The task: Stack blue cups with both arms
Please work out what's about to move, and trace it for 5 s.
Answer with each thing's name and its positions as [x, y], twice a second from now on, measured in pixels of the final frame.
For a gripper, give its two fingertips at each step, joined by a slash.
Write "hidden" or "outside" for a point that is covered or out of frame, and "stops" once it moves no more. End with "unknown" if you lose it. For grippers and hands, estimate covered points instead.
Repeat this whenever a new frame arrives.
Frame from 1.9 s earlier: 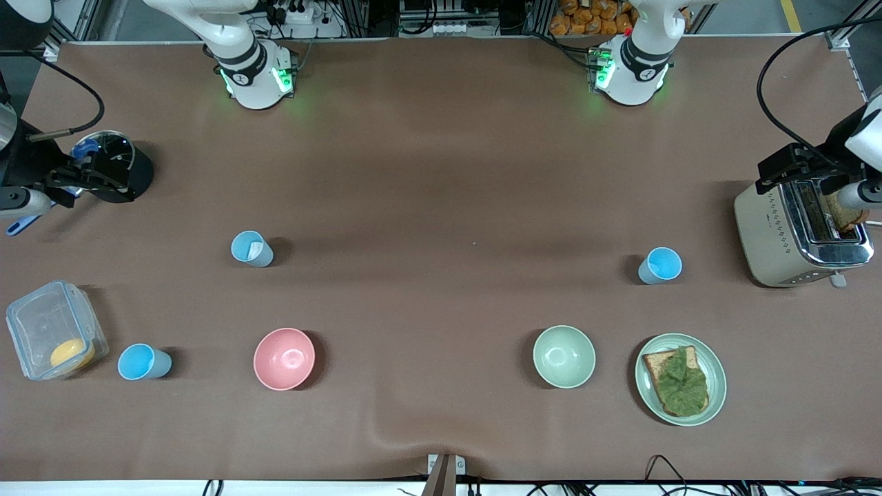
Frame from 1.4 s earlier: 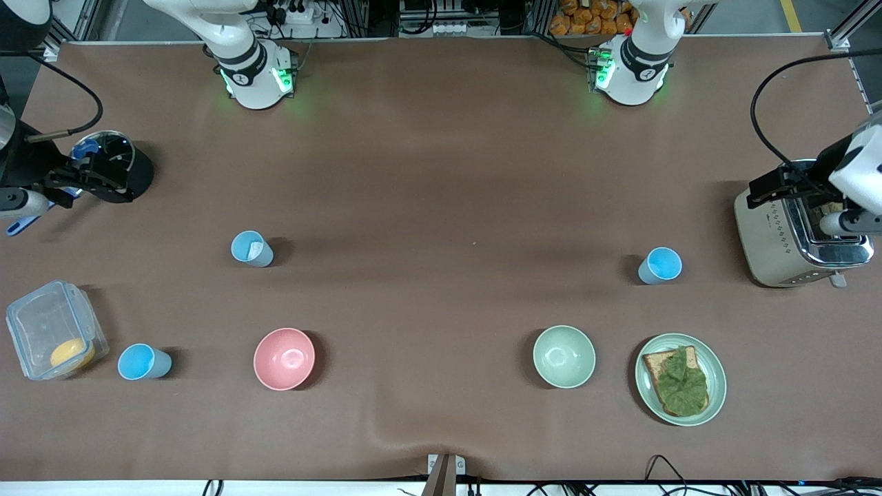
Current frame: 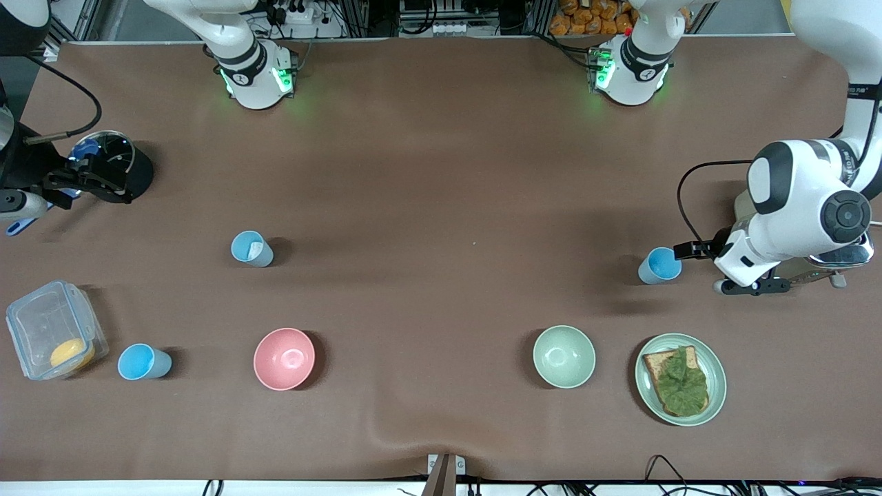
bright blue cup: [660, 266] [660, 266] [660, 266] [660, 266] [663, 267] [667, 269] [690, 248] [701, 216] [695, 200] stops
robot's left gripper: [678, 256]/[717, 254] [668, 259]/[706, 258] [665, 261]/[699, 260] [663, 265]/[686, 264] [674, 267]/[675, 267] [680, 272]/[681, 272] [705, 254]/[706, 254] [728, 218]/[729, 218] [711, 202]/[712, 202] stops
robot's right gripper: [74, 204]/[128, 198] [73, 204]/[128, 199] [73, 204]/[127, 199] [72, 204]/[127, 199] [73, 204]/[127, 199] [73, 204]/[128, 199] [66, 206]/[121, 202] [79, 214]/[130, 211] [126, 237]/[171, 233] [185, 246]/[225, 240] [196, 249]/[233, 242]

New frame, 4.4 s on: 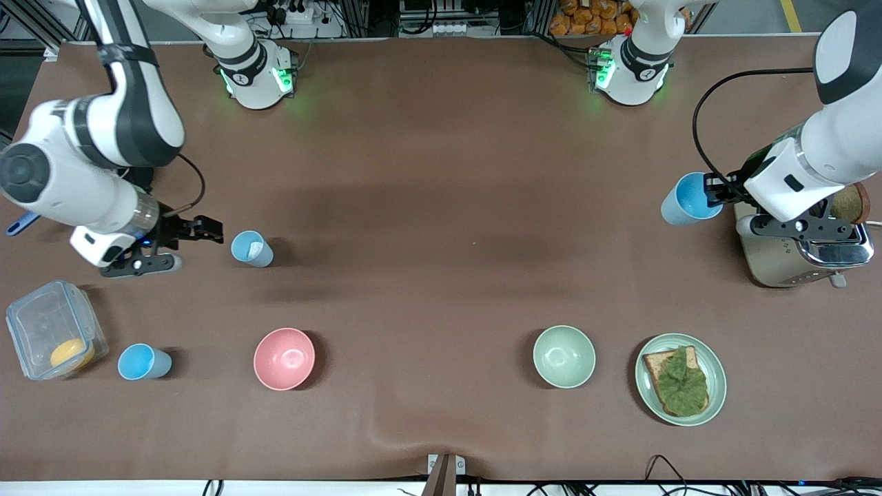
bright blue cup: [690, 198] [689, 197] [691, 197] [702, 198] [704, 198] [704, 198] [704, 198] [693, 194] [661, 185] [600, 180] [538, 176]
pale blue cup: [252, 249] [252, 249] [252, 249] [252, 249] [257, 250] [276, 247] [344, 227] [424, 200] [456, 191] stops
robot's left gripper: [710, 202]/[711, 202] [707, 201]/[709, 201] [710, 200]/[712, 201] [720, 200]/[721, 200] [724, 201]/[726, 201] [724, 201]/[726, 201] [725, 201]/[726, 201] [723, 196]/[725, 196] [680, 188]/[681, 188] [640, 183]/[642, 183] [565, 180]/[567, 180]
robot's right gripper: [177, 244]/[219, 239] [195, 249]/[233, 242] [203, 249]/[239, 243] [217, 253]/[241, 249] [233, 252]/[235, 251] [246, 251]/[248, 251] [328, 226]/[330, 226] [416, 194]/[418, 194] [440, 186]/[441, 186] [436, 190]/[442, 190] [402, 194]/[428, 197]

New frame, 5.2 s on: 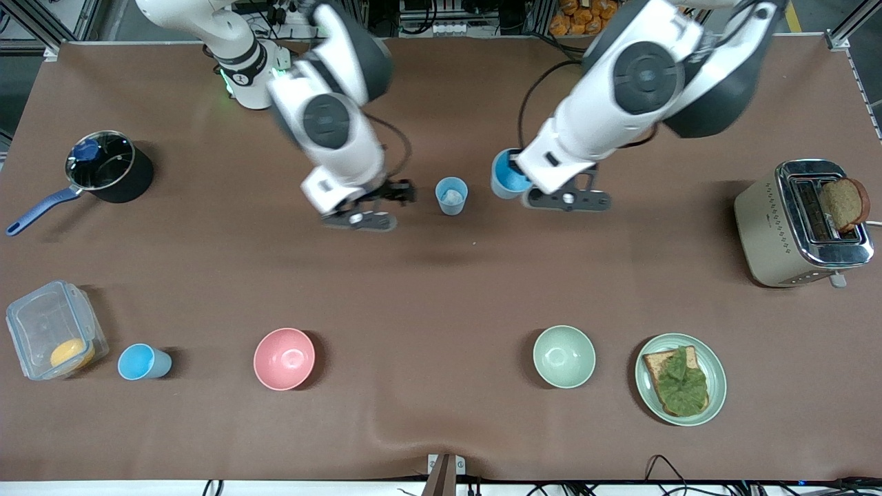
bright blue cup: [513, 174] [470, 185] [452, 190] [451, 190] [451, 190] [451, 190] hidden [451, 190] stops
robot's left gripper: [530, 175]/[531, 176] [487, 171]/[488, 171] [474, 169]/[475, 169] [471, 175]/[472, 175] [465, 182]/[466, 182] [464, 186]/[466, 187] [455, 200]/[484, 207] [526, 198]/[576, 199] [653, 214]/[706, 202] [750, 197]/[811, 194] [739, 190]/[798, 189]
robot's right gripper: [362, 197]/[402, 201] [258, 220]/[302, 219] [159, 203]/[205, 198] [116, 203]/[167, 197] [104, 209]/[157, 204] [72, 212]/[127, 208] [72, 222]/[127, 215] stops

